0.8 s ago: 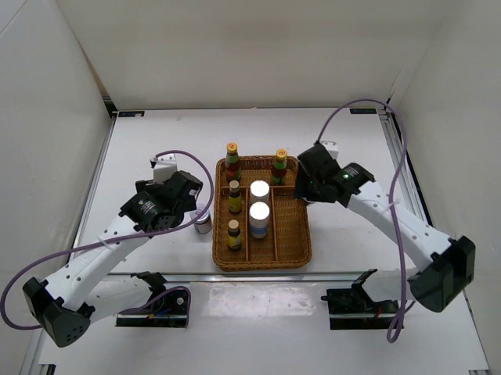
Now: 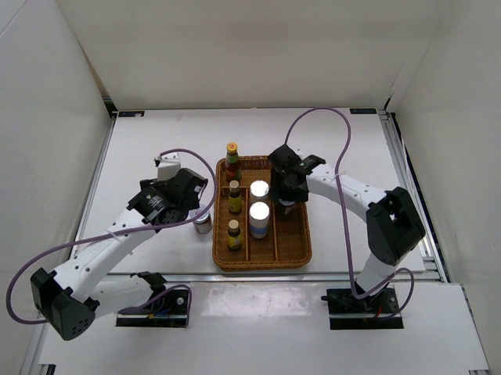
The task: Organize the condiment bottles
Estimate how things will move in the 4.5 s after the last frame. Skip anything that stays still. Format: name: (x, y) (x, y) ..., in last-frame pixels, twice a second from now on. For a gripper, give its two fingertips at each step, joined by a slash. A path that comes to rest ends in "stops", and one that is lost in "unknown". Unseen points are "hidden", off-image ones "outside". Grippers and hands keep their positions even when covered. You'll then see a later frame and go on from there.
labelled jar with white lid: (202, 220) (202, 220) (202, 220) (201, 222) (220, 159) (284, 205) (290, 227) stops
robot's left gripper: (156, 203)/(185, 198) (167, 208)/(195, 202) (186, 211)/(212, 206) (190, 216)/(209, 212) (201, 148)/(225, 146) (276, 192)/(297, 202) (285, 216)/(303, 225) (283, 213)/(307, 225) (225, 149)/(260, 157) (106, 192)/(137, 182)
robot's right gripper: (276, 201)/(294, 201) (272, 195)/(297, 195) (287, 179)/(315, 182) (295, 188)/(323, 191) (303, 186)/(332, 189) (344, 181)/(375, 191) (354, 180)/(386, 192) (356, 184)/(388, 196) (348, 184)/(380, 190) (334, 175)/(366, 177)

